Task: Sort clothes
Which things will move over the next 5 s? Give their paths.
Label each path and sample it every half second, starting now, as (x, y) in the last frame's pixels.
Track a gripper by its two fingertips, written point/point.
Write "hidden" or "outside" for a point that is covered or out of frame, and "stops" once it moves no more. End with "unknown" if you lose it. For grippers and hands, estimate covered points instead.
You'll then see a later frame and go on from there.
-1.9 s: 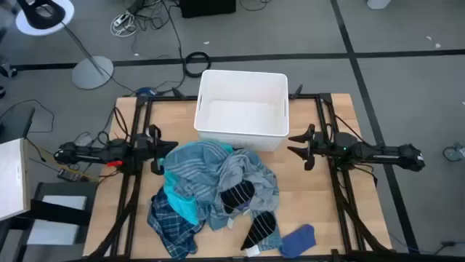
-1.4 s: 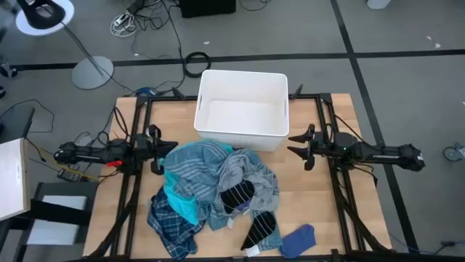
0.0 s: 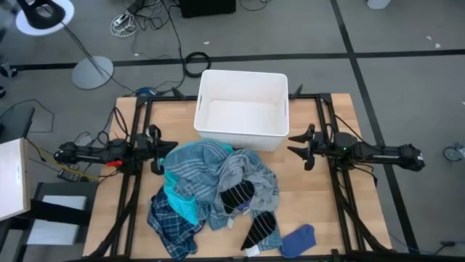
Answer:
black striped sock: (237, 195) (237, 195) (237, 195) (237, 195) (237, 195) (237, 195) (237, 195) (237, 195) (237, 195) (237, 196) (230, 137)
robot's right gripper: (287, 147)/(288, 138) (287, 147)/(288, 138) (287, 147)/(288, 138) (287, 147)/(288, 138) (287, 145)/(289, 136) (291, 137)/(292, 129) (303, 133)/(304, 123) (274, 157)/(272, 147) (247, 183)/(245, 174) (246, 191)/(245, 187) (241, 133)/(241, 133)

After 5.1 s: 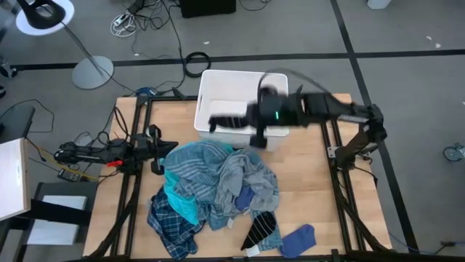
black striped sock: (228, 122) (262, 106) (262, 123) stops
blue sock: (298, 241) (298, 241) (298, 241) (298, 241) (298, 241) (296, 242) (304, 200) (276, 132) (255, 127) (251, 130) (251, 130)
robot's right gripper: (241, 117)/(241, 116) (258, 98)/(261, 94) (292, 125)/(295, 119) (303, 183)/(306, 179) (301, 221)/(307, 218) (302, 237)/(309, 234) (312, 202)/(312, 202) (285, 123)/(285, 123) (254, 102)/(257, 98) (257, 142)/(258, 134) (248, 190)/(247, 183)

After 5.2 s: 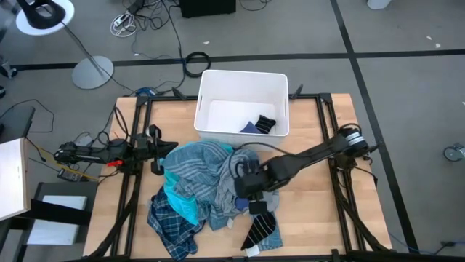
blue sock: (244, 198) (246, 193) (244, 115) (246, 128) stops
black striped sock: (259, 230) (259, 230) (259, 230) (259, 230) (259, 230) (259, 230) (259, 215) (259, 177) (259, 139) (253, 120) (244, 114)
robot's right gripper: (246, 195)/(245, 188) (246, 178)/(246, 178) (250, 104)/(250, 103) (262, 101)/(266, 94) (277, 150)/(279, 142) (271, 208)/(275, 202) (270, 220)/(275, 215) (267, 220)/(267, 220) (263, 155)/(263, 155) (261, 96)/(263, 94) (265, 94)/(271, 86)

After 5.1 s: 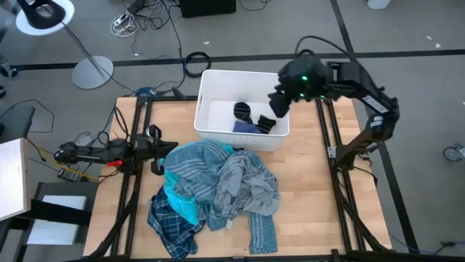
gray garment: (247, 184) (247, 184) (247, 184) (247, 184) (247, 184) (247, 186) (252, 184) (256, 144) (237, 105) (224, 114) (226, 134)
robot's left gripper: (178, 144)/(178, 144) (178, 144)/(178, 144) (173, 143)/(173, 143) (184, 148)/(184, 149) (233, 169)/(233, 170) (238, 179)/(241, 183) (249, 177)/(249, 177) (252, 68)/(252, 68) outside (221, 65)/(221, 65) (220, 79)/(221, 83)
robot's right gripper: (268, 97)/(274, 90) (278, 139)/(285, 135) (282, 188)/(291, 186) (296, 206)/(303, 204) (310, 220)/(316, 217) (317, 225)/(322, 221) (315, 224)/(319, 220) (305, 217)/(309, 214) (288, 204)/(293, 201) (281, 196)/(286, 195) (276, 192)/(281, 190)

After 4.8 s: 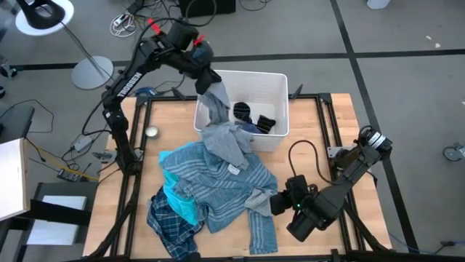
robot's left gripper: (220, 79)/(221, 81) (216, 95)/(216, 101) (211, 99)/(210, 106) (189, 102)/(188, 110) (176, 123)/(176, 130) (168, 132)/(169, 138) stops
robot's right gripper: (279, 193)/(284, 192) (271, 187)/(276, 185) (250, 172)/(254, 169) (232, 159)/(236, 155) (225, 160)/(228, 155) (215, 126)/(215, 126) (236, 57)/(236, 57) (234, 91)/(238, 88) (228, 126)/(232, 121) (229, 136)/(232, 133) (231, 105)/(232, 105)

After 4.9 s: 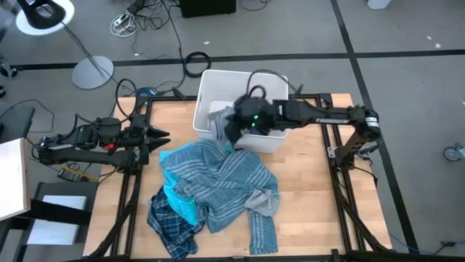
gray garment: (226, 124) (232, 115) (235, 121) stops
robot's left gripper: (170, 134)/(171, 140) (170, 134)/(171, 140) (175, 141)/(176, 146) (196, 154)/(197, 160) (209, 165)/(210, 172) (209, 176)/(210, 184) (205, 171)/(206, 179) (207, 164)/(208, 171) (209, 158)/(210, 166) stops
robot's right gripper: (227, 117)/(227, 117) (242, 94)/(243, 93) (258, 124)/(263, 120) (281, 177)/(284, 172) (272, 204)/(273, 197) (258, 208)/(258, 205) (266, 166)/(266, 166) (270, 169)/(270, 169) (277, 222)/(277, 222) (261, 211)/(265, 208) (259, 194)/(260, 193)

